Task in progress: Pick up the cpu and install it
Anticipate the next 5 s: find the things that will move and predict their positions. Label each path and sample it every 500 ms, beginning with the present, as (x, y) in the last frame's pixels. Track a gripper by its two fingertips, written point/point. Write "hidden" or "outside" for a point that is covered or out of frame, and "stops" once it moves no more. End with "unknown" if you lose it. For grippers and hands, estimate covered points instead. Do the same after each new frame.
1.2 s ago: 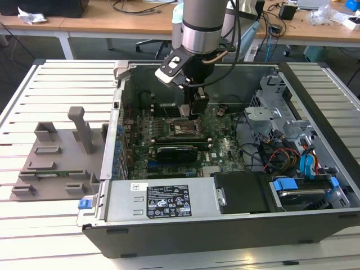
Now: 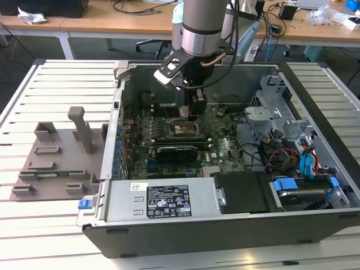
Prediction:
square silver CPU: (186, 112) (186, 114) (185, 115) (184, 117) (182, 118) (182, 118) (182, 119) (182, 119) (182, 120) stops
gripper: (191, 121)/(188, 109) (191, 123)/(188, 111) (191, 124)/(187, 112) (189, 125)/(186, 113) (187, 126)/(184, 115) (186, 127)/(184, 115) (186, 127)/(184, 115) (186, 128)/(184, 116) (186, 129)/(184, 117) (186, 130)/(184, 119) (186, 132)/(184, 120)

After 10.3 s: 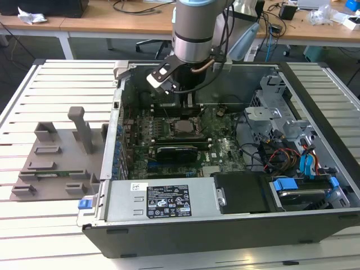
gripper: (184, 121)/(183, 115) (184, 115)/(184, 113) (185, 112)/(184, 110) (185, 109)/(185, 107) (185, 106)/(185, 104) (186, 104)/(185, 102) (186, 102)/(186, 100) (186, 100)/(186, 98) (186, 98)/(186, 97) (186, 95)/(186, 93) (186, 95)/(186, 93)

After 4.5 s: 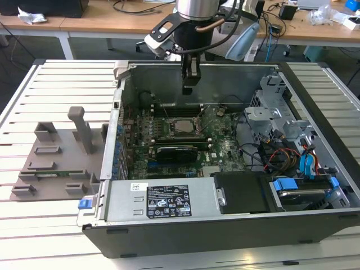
gripper: (186, 95)/(186, 93) (186, 95)/(186, 93) (186, 95)/(186, 93) (189, 95)/(188, 93) (195, 95)/(195, 93) (203, 95)/(203, 94) (213, 96)/(212, 94) (216, 98)/(215, 96) (218, 100)/(218, 98) (220, 101)/(220, 100) (222, 102)/(222, 100)

